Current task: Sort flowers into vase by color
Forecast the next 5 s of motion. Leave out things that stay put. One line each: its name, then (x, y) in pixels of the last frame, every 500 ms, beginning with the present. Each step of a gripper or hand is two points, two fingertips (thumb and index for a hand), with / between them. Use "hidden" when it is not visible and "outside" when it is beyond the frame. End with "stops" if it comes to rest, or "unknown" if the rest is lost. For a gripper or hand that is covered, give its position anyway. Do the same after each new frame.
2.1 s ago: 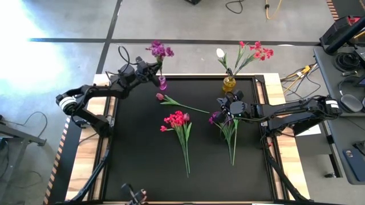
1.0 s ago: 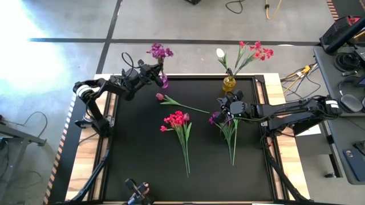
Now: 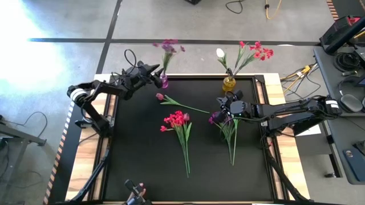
dark pink tulip: (174, 102) (174, 102) (174, 102) (174, 102) (174, 102) (174, 102) (174, 102) (173, 100) (165, 88) (158, 70) (156, 61)
left gripper: (160, 64)/(164, 68) (154, 71)/(157, 76) (152, 79)/(155, 83) (152, 85)/(153, 88) (152, 85)/(153, 88) (152, 85)/(153, 88) (152, 85)/(153, 88) (152, 85)/(153, 88) (151, 85)/(152, 87) (146, 85)/(147, 86) (145, 84)/(145, 86)
right gripper: (217, 99)/(225, 93) (213, 103)/(222, 96) (200, 106)/(207, 98) (186, 108)/(189, 100) (183, 109)/(186, 102) (184, 109)/(186, 103) (184, 108)/(185, 104) (183, 105)/(184, 104) (176, 95)/(177, 94) (164, 79)/(165, 78) (155, 68)/(157, 66)
hand on the left: (144, 190)/(141, 184) (137, 201)/(135, 197) outside outside outside outside outside outside outside outside outside

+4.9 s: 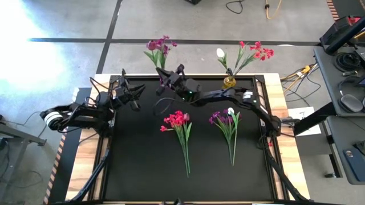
dark pink tulip: (157, 61) (151, 59) (155, 50) (156, 51) (158, 50) (157, 52) (153, 64) (153, 63) (157, 59) stops
right gripper: (156, 68)/(158, 67) (151, 64)/(153, 63) (156, 59)/(157, 58) (156, 60)/(157, 59) (157, 60)/(159, 59) (157, 62)/(159, 61) (156, 65)/(158, 64) (157, 68)/(159, 66) (158, 65)/(160, 64) (159, 65)/(163, 64) (154, 65)/(166, 62)
hand on the right: outside (153, 195)/(156, 190) (157, 186)/(160, 182) (156, 187)/(159, 183) (156, 188)/(159, 184) (156, 190)/(160, 184) (157, 190)/(161, 184) (157, 190)/(161, 185) (157, 188)/(160, 183) (160, 186)/(164, 181) (161, 188)/(165, 183)

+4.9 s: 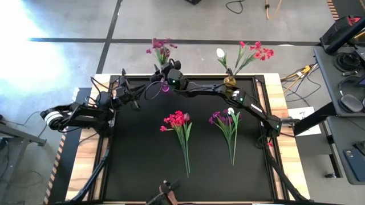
white tulip: (234, 128) (234, 128) (234, 128) (234, 128) (234, 128) (234, 128) (234, 128) (234, 128) (235, 128) (234, 121) (232, 105)
right gripper: (155, 64)/(166, 61) (152, 69)/(164, 64) (155, 71)/(165, 65) (176, 87)/(186, 81) (197, 103)/(206, 97) (215, 117)/(223, 112) (221, 126)/(229, 122) (228, 129)/(235, 126) (232, 130)/(237, 128) (234, 124)/(236, 123) (234, 111)/(236, 110)

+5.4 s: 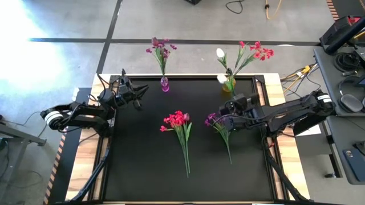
white tulip: (230, 93) (240, 77) (238, 71) (230, 68) (227, 65) (234, 61) (238, 57) (236, 57) stops
right gripper: (234, 101)/(236, 100) (242, 84)/(244, 83) (240, 76)/(241, 75) (232, 69)/(233, 69) (228, 63)/(229, 62) (233, 60)/(235, 59) (237, 57)/(238, 56) (237, 58)/(239, 57) (234, 58)/(240, 58) (229, 59)/(241, 56) (225, 70)/(237, 66)

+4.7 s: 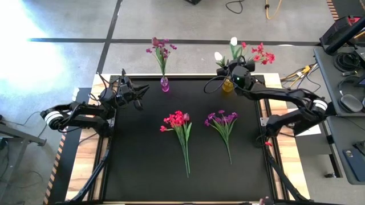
dark pink tulip: (187, 135) (187, 135) (187, 135) (187, 135) (187, 135) (187, 135) (187, 132) (190, 125) (174, 107) (166, 101) (165, 102)
red flower bunch: (179, 130) (179, 130) (179, 130) (179, 130) (179, 130) (178, 130) (175, 132) (169, 137) stops
left gripper: (149, 84)/(149, 87) (149, 84)/(150, 87) (149, 85)/(150, 87) (149, 85)/(150, 87) (149, 85)/(150, 88) (150, 85)/(150, 88) (150, 85)/(151, 87) (151, 83)/(152, 85) (152, 85)/(152, 87) (157, 93)/(156, 99) (167, 97)/(164, 105)
right gripper: (228, 60)/(241, 56) (223, 77)/(235, 73) (218, 94)/(229, 90) (212, 110)/(221, 107) (199, 126)/(208, 121) (186, 136)/(192, 131) (185, 133)/(188, 131) (188, 125)/(189, 123) (177, 110)/(179, 109) (169, 103)/(170, 101) (167, 103)/(168, 101)

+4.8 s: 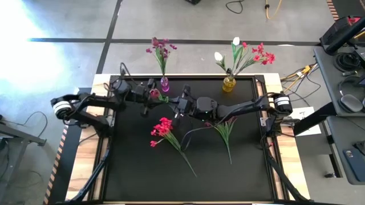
dark pink tulip: (165, 101) (164, 102) (164, 102) (164, 102) (165, 98) (166, 94) (165, 79) (163, 60) (165, 54) (165, 56) (166, 62)
left gripper: (165, 96)/(163, 104) (168, 99)/(165, 107) (169, 100)/(167, 107) (169, 101)/(168, 105) (169, 100)/(169, 102) (170, 97)/(170, 98) (168, 84)/(168, 86) (165, 67)/(165, 69) (165, 60)/(165, 62) (166, 63)/(166, 65) (164, 65)/(165, 68)
right gripper: (168, 102)/(168, 101) (167, 103)/(168, 101) (167, 103)/(168, 101) (167, 102)/(168, 100) (167, 102)/(171, 97) (173, 99)/(178, 89) (187, 98)/(189, 88) (199, 100)/(199, 92) stops

